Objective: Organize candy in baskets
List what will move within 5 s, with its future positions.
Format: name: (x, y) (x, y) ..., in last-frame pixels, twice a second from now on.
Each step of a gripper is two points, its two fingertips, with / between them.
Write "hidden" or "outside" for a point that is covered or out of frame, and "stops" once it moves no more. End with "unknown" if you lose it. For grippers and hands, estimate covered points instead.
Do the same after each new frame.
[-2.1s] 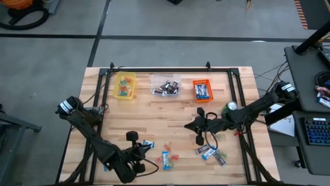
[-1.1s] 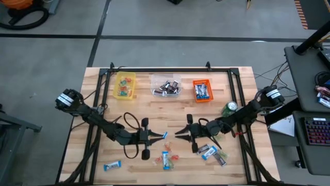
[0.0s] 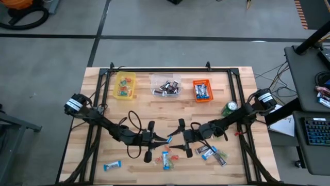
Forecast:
blue-wrapped candy bar: (170, 139) (170, 139) (171, 139) (178, 127) (196, 97) (200, 89) stops
robot's left gripper: (168, 142)/(168, 142) (169, 143)/(169, 143) (169, 142)/(169, 144) (164, 138)/(164, 144) (158, 136)/(158, 141) (158, 136)/(158, 141) (155, 141)/(155, 146) (144, 157)/(144, 161) (144, 161)/(144, 165) (146, 164)/(147, 169) (124, 157)/(126, 162)
robot's right gripper: (169, 146)/(167, 136) (169, 147)/(168, 141) (169, 144)/(169, 144) (173, 130)/(173, 129) (200, 92)/(201, 92) (202, 90)/(203, 89) (200, 92)/(203, 90) (194, 97)/(197, 95) (190, 98)/(193, 96) stops

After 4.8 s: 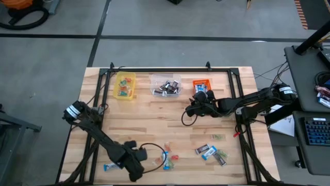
blue-wrapped candy bar: (112, 166) hidden hidden hidden hidden (126, 160) (126, 158) (130, 156) (136, 152) (140, 145) (145, 138)
robot's left gripper: (138, 159)/(139, 164) (115, 160)/(117, 166) (115, 160)/(117, 167) (118, 162)/(118, 163) (135, 155)/(135, 155) (127, 161)/(128, 163) (125, 156)/(125, 160) (127, 157)/(127, 158) (140, 149)/(140, 149) (149, 136)/(149, 136) (146, 141)/(146, 141)
robot's right gripper: (190, 99)/(192, 97) (190, 99)/(192, 97) (189, 100)/(192, 98) (189, 101)/(192, 99) (186, 104)/(188, 102) (175, 111)/(176, 110) (175, 112)/(175, 111) (174, 122)/(174, 120) (177, 134)/(177, 132) (171, 131)/(171, 128) (169, 134)/(170, 127)

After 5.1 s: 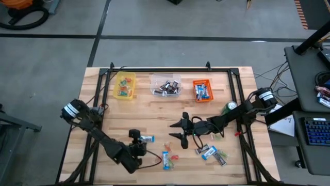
blue-wrapped candy bar: (145, 139) (145, 138) (145, 138) (147, 137) (149, 135) (152, 134) (159, 128) (168, 120) hidden hidden hidden
robot's left gripper: (146, 143)/(146, 143) (147, 145)/(147, 145) (143, 136)/(143, 142) (141, 137)/(141, 138) (148, 134)/(148, 134) (149, 134)/(149, 134) (149, 133)/(149, 134) (148, 133)/(149, 136) (148, 133)/(149, 135) (148, 133)/(149, 136) (150, 142)/(151, 146)
robot's right gripper: (169, 134)/(170, 127) (169, 132)/(170, 126) (169, 132)/(170, 125) (169, 132)/(170, 126) (164, 136)/(164, 129) (156, 136)/(157, 130) (156, 135)/(156, 134) (182, 104)/(182, 104) (198, 88)/(199, 88) (199, 86)/(202, 84) (194, 95)/(197, 91)

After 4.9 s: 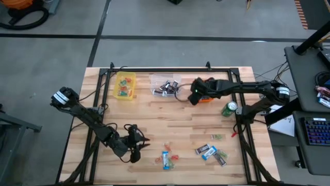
red gummy in clear wrapper: (158, 160) (158, 160) (158, 160) (158, 160) hidden hidden hidden hidden (124, 89) stops
robot's left gripper: (149, 140)/(150, 144) (155, 151)/(154, 158) (157, 157)/(157, 164) (156, 159)/(156, 161) (146, 144)/(146, 144) (125, 95)/(125, 95) (123, 81)/(124, 82) (128, 86)/(131, 88) (143, 108)/(145, 112) (147, 126)/(149, 130) (148, 126)/(149, 130)
robot's right gripper: (195, 92)/(199, 89) (190, 107)/(193, 103) (187, 112)/(190, 107) (187, 112)/(191, 108) (186, 113)/(190, 108) (187, 112)/(190, 107) (186, 112)/(189, 107) (185, 118)/(188, 113) (191, 141)/(193, 137) (206, 149)/(205, 145) (203, 151)/(202, 144)

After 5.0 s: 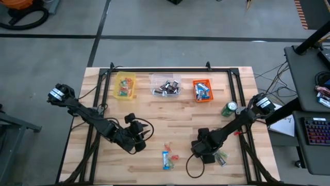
dark-wrapped chocolate bar: hidden hidden hidden (166, 89) (166, 79) (158, 82) (157, 84) stops
robot's left gripper: (148, 126)/(149, 130) (148, 125)/(149, 129) (149, 126)/(150, 130) (149, 126)/(151, 130) (150, 125)/(151, 129) (149, 125)/(151, 129) (149, 127)/(151, 131) (153, 129)/(154, 133) (160, 140)/(160, 148) (167, 143)/(166, 150) (167, 143)/(167, 146)
robot's right gripper: (203, 151)/(202, 144) (196, 146)/(196, 143) (189, 144)/(189, 144) (165, 117)/(165, 117) (168, 77)/(168, 77) (159, 79)/(160, 77) (163, 93)/(164, 89) (182, 118)/(182, 115) (191, 138)/(190, 133) (194, 139)/(193, 133) (193, 140)/(192, 135)

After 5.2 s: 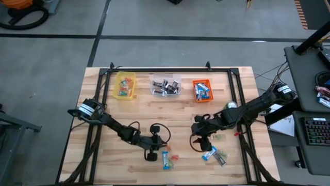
orange-red gummy in clear wrapper: (168, 147) (167, 147) (167, 147) (166, 147) (163, 140) (159, 133) hidden hidden hidden hidden (125, 86)
robot's left gripper: (166, 144)/(166, 145) (165, 141)/(165, 141) (164, 144)/(164, 146) (164, 142)/(163, 149) (166, 142)/(165, 147) (163, 139)/(163, 140) (132, 94)/(132, 94) (121, 84)/(122, 85) (127, 89)/(130, 91) (148, 112)/(150, 116) (153, 124)/(155, 128)
robot's right gripper: (193, 142)/(192, 137) (194, 144)/(193, 138) (192, 144)/(191, 138) (191, 143)/(190, 137) (190, 144)/(189, 138) (185, 131)/(186, 125) (184, 122)/(186, 116) (185, 122)/(186, 116) (185, 131)/(185, 125) (201, 148)/(201, 144) (213, 154)/(212, 150)

